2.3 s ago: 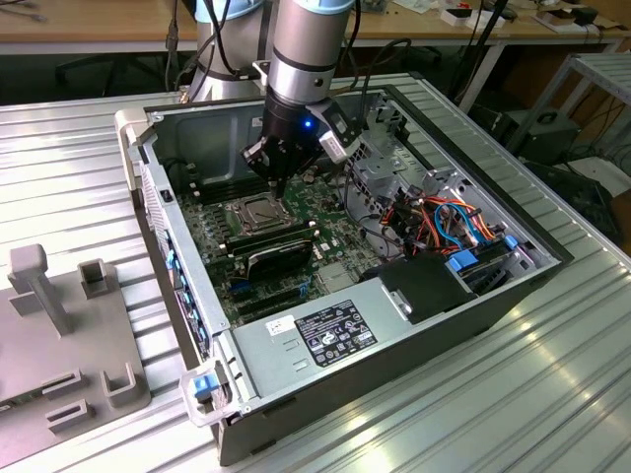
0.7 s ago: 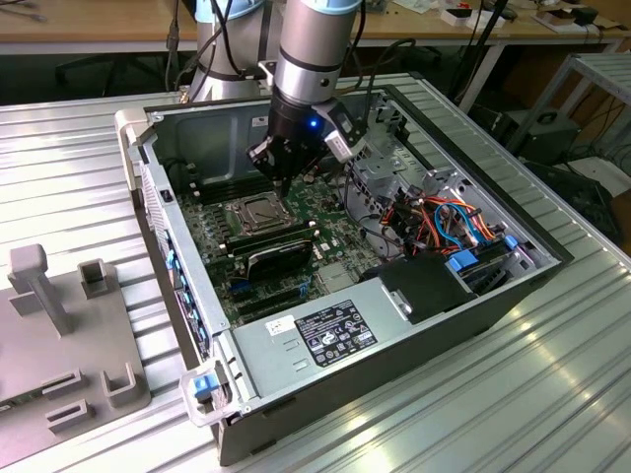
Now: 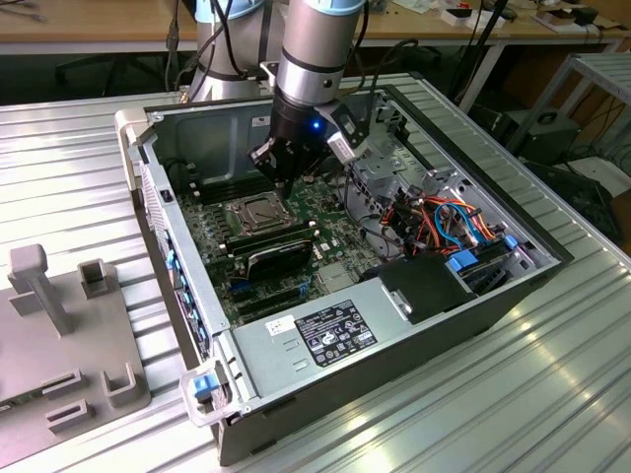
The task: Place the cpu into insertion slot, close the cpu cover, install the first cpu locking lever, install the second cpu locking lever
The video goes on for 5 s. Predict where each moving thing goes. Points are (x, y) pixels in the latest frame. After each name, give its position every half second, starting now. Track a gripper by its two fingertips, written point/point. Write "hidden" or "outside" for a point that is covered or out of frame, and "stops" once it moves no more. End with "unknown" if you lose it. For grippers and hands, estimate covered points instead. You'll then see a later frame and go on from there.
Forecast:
gripper: (284, 194)/(284, 194) (286, 196)/(286, 196) (287, 198)/(286, 198) (288, 199)/(287, 199) (288, 200)/(287, 200) (288, 200)/(288, 200) (289, 201)/(288, 201) (289, 204)/(289, 204) (286, 207)/(285, 208) (280, 212)/(279, 212) (273, 215)/(272, 216)

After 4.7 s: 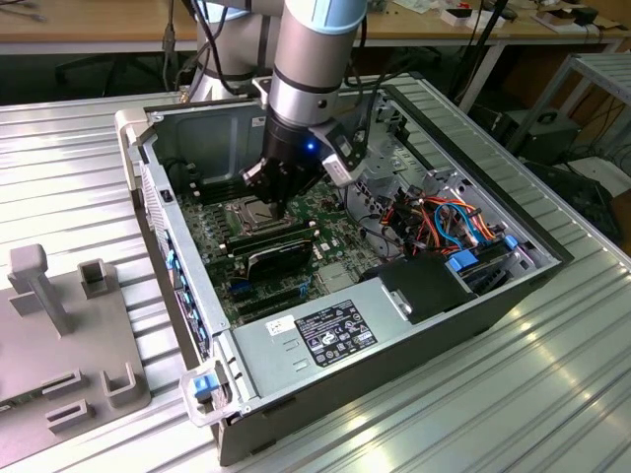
gripper: (278, 213)/(277, 213) (270, 216)/(270, 217) (267, 218)/(267, 218) (271, 216)/(270, 216) (271, 219)/(270, 219) (267, 221)/(266, 221) (262, 224)/(262, 224) (262, 224)/(262, 224) (265, 221)/(265, 222) (264, 219)/(263, 219) (260, 220)/(259, 220)

